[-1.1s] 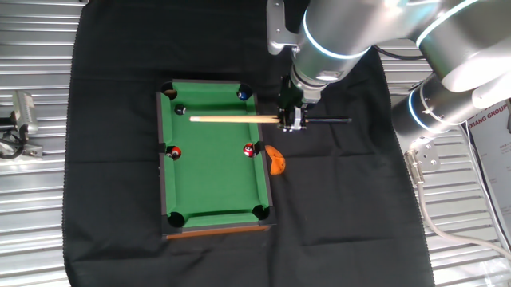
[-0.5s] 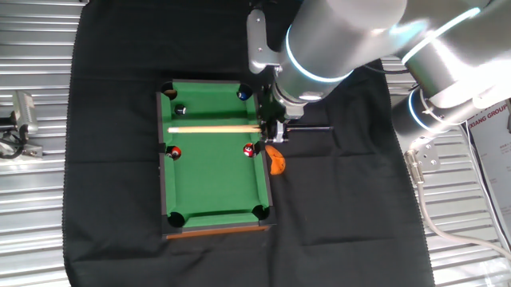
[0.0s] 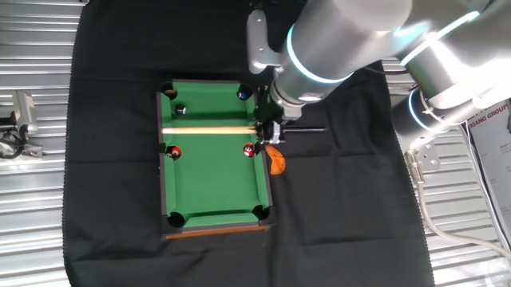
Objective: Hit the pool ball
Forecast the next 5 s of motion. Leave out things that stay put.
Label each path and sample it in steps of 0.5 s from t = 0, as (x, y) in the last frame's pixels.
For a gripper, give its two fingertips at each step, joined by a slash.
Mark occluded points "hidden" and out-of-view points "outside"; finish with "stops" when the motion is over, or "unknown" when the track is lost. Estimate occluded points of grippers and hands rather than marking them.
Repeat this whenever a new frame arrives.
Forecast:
wooden pool cue with black handle: (244, 130) (237, 133) (232, 137) (231, 138) stops
gripper: (257, 135)/(257, 129) (251, 138)/(250, 132) (246, 142)/(245, 136) (244, 143)/(244, 137) stops

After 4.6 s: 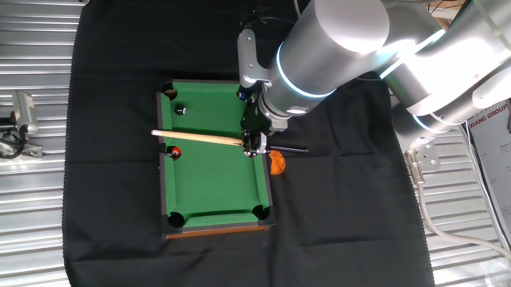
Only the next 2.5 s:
gripper: (244, 146)/(243, 138) (243, 146)/(242, 138) (248, 146)/(246, 129) (261, 139)/(259, 122) stops

